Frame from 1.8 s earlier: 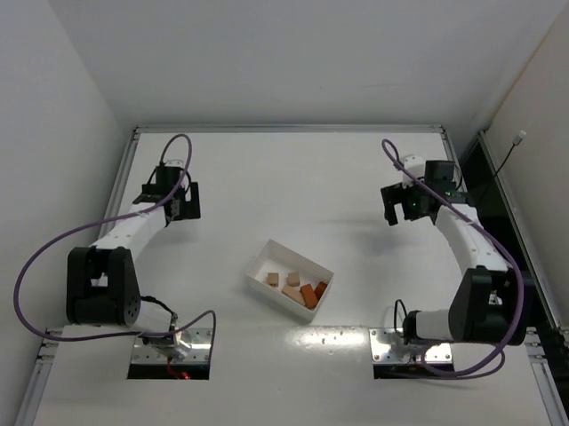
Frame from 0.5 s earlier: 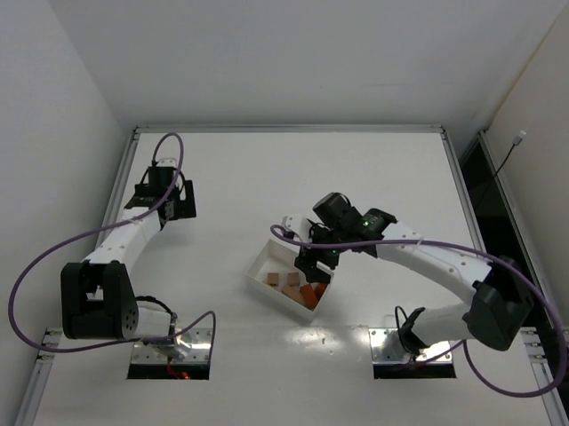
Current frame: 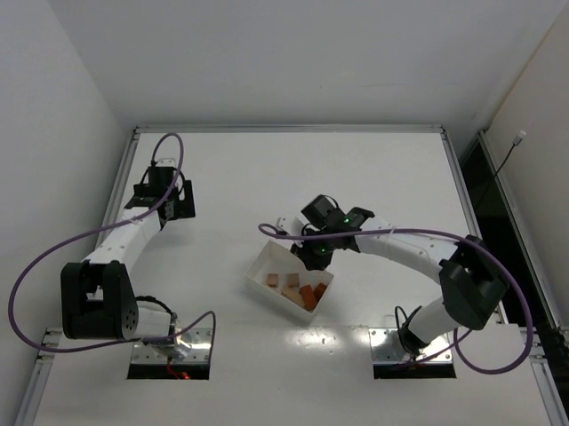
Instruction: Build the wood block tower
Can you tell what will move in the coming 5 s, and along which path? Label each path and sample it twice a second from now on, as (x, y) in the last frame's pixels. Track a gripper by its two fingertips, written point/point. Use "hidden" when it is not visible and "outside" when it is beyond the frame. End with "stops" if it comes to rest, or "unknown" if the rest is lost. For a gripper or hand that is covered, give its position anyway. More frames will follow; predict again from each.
white plastic bin: (290, 280) (302, 254) (278, 227) (279, 227) (276, 223) (280, 218) (289, 219) (288, 216) (282, 203) (289, 190) (334, 142)
wooden cube with a marking: (272, 280) (285, 258) hidden hidden hidden (245, 265) stops
plain wooden cube: (293, 280) (305, 257) hidden hidden hidden hidden hidden hidden hidden hidden (288, 252)
long light wooden block: (293, 296) (301, 269) hidden hidden hidden hidden hidden hidden (301, 241) stops
long light wooden block: hidden (286, 265) hidden hidden hidden hidden hidden hidden (266, 228) (259, 211) (257, 202)
red-brown notched block: (308, 297) (317, 274) hidden hidden hidden (255, 256) stops
red-brown wedge block: (319, 291) (329, 267) hidden hidden (258, 239) (259, 244) (266, 249) hidden (267, 252) stops
robot's left gripper: (155, 215)/(186, 212) (151, 216)/(182, 213) (128, 203)/(162, 196) (118, 209)/(151, 200) (120, 207)/(154, 200) (123, 208)/(157, 203) (124, 210)/(158, 205) (126, 207)/(159, 202) (127, 208)/(160, 203) (127, 211)/(161, 206) (134, 206)/(168, 203)
robot's right gripper: (307, 269)/(307, 267) (317, 242)/(317, 242) (297, 213)/(297, 213) (283, 224)/(283, 224) (273, 223)/(273, 223) (275, 223)/(275, 223) (284, 218)/(284, 218) (287, 203)/(287, 203) (283, 206)/(283, 206) (297, 176)/(297, 176) (338, 146)/(338, 146)

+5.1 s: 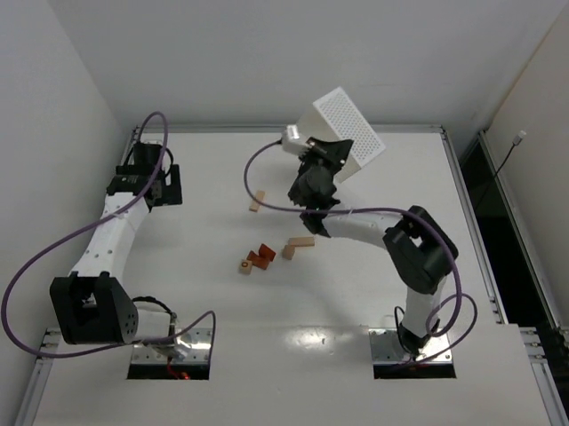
white plastic bin: (340, 135) (387, 171) (401, 174) (410, 162) stops
robot's left gripper: (138, 202)/(172, 200) (157, 182)/(192, 187) (171, 186)/(203, 193) (175, 182)/(206, 190) (178, 180)/(209, 188) (183, 188)/(214, 196) (184, 197)/(215, 205) (178, 196)/(210, 203) (168, 196)/(200, 201) stops
robot's right gripper: (350, 140)/(350, 140) (404, 151)/(404, 151) (422, 172)/(422, 172) (426, 159)/(426, 159) (424, 160)/(441, 160) (415, 156)/(434, 154) (325, 235)/(330, 218) (309, 237)/(310, 222) (307, 251)/(305, 238) (303, 243)/(302, 231) (306, 248)/(305, 238)

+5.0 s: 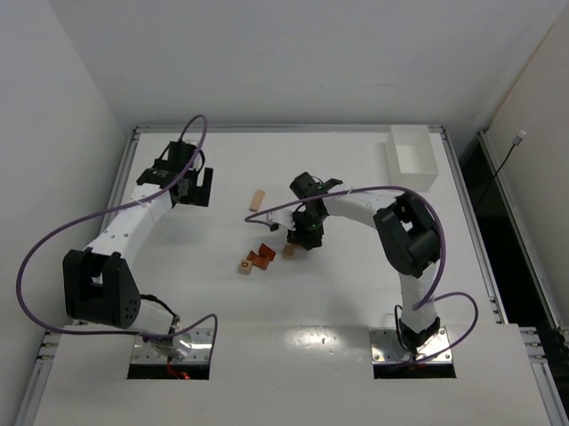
long light wooden block: (301, 241) (301, 241) (312, 211) (302, 193) (301, 201) (299, 205) stops
robot's left gripper: (169, 196)/(200, 200) (166, 193)/(198, 197) (176, 196)/(208, 200) (176, 201)/(207, 203) (185, 206)/(216, 209) (191, 208)/(221, 211) (193, 206)/(223, 209) (209, 204)/(237, 210) (246, 181)/(264, 185) (246, 196)/(263, 199) (249, 205)/(263, 207)
robot's right gripper: (306, 248)/(305, 238) (303, 247)/(302, 242) (312, 214)/(315, 211) (296, 198)/(301, 198) (298, 214)/(302, 214) (296, 209)/(301, 209) (284, 208)/(303, 206) (331, 150)/(352, 146) (357, 175)/(377, 170) stops

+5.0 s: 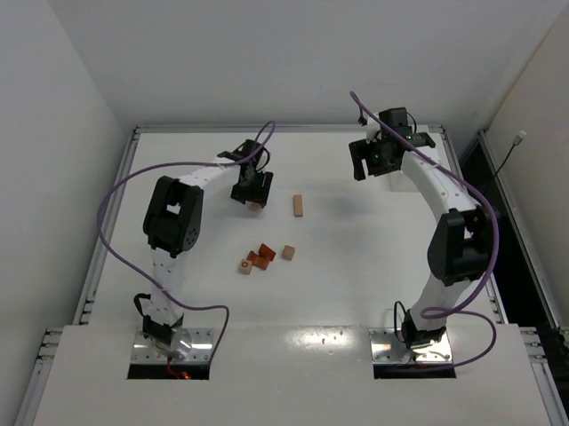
long light wooden block: (257, 201) (257, 200) (274, 211) (276, 209) (282, 208) (284, 209) stops
robot's left gripper: (249, 204)/(263, 207) (259, 202)/(263, 202) (273, 213)/(278, 213) (276, 211)/(281, 211) (284, 208)/(288, 208) (284, 211)/(291, 212) (282, 210)/(291, 211) (283, 201)/(288, 202) (272, 209)/(272, 209) (278, 214)/(279, 214) (282, 209)/(283, 209)
robot's right gripper: (356, 176)/(375, 170) (355, 177)/(375, 171) (355, 181)/(374, 176) (357, 185)/(376, 179) (357, 186)/(376, 180) (357, 185)/(377, 180) (357, 187)/(376, 181) (356, 188)/(375, 182) (353, 190)/(371, 184) stops

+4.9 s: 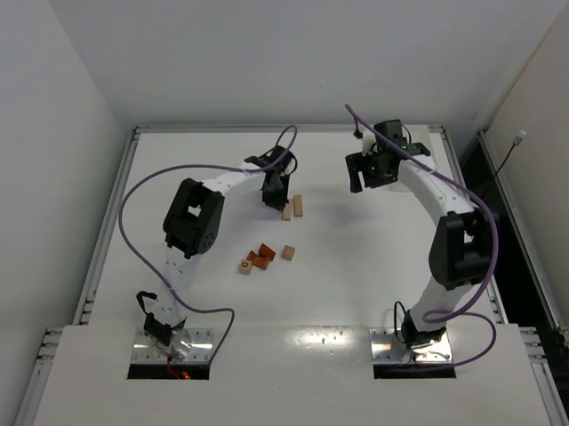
robot's left gripper: (282, 209)/(283, 210) (284, 208)/(285, 208) (285, 208)/(286, 208) (274, 209)/(275, 210) (285, 223)/(286, 224) (293, 230)/(294, 232) (294, 233)/(295, 236) (295, 227)/(297, 232) (296, 225)/(298, 231) stops
robot's right gripper: (352, 189)/(371, 184) (351, 188)/(370, 182) (350, 188)/(369, 182) (350, 188)/(368, 182) (352, 190)/(371, 183) (366, 187)/(387, 181) stops

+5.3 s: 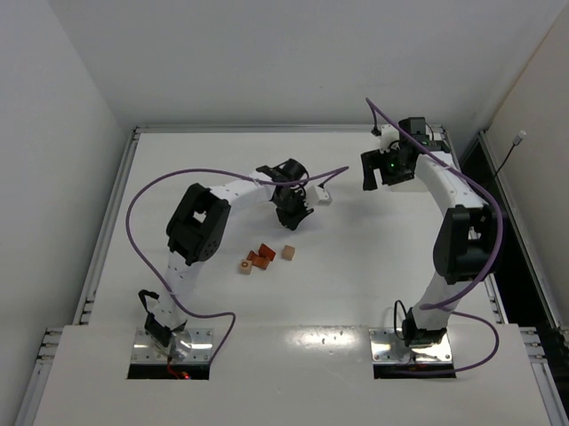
robot's left gripper: (296, 230)/(296, 230) (273, 221)/(273, 221) (232, 200)/(232, 200) (233, 203)/(233, 203) (212, 211)/(212, 211) (210, 213)/(210, 213) stops
robot's right gripper: (365, 187)/(386, 181) (357, 189)/(377, 183) (314, 205)/(328, 193) (310, 200)/(321, 190) (302, 241)/(305, 223) (292, 247)/(300, 228) (286, 246)/(294, 229) (284, 260)/(290, 242) (285, 257)/(291, 240) (290, 256)/(292, 250) (281, 213)/(285, 207)

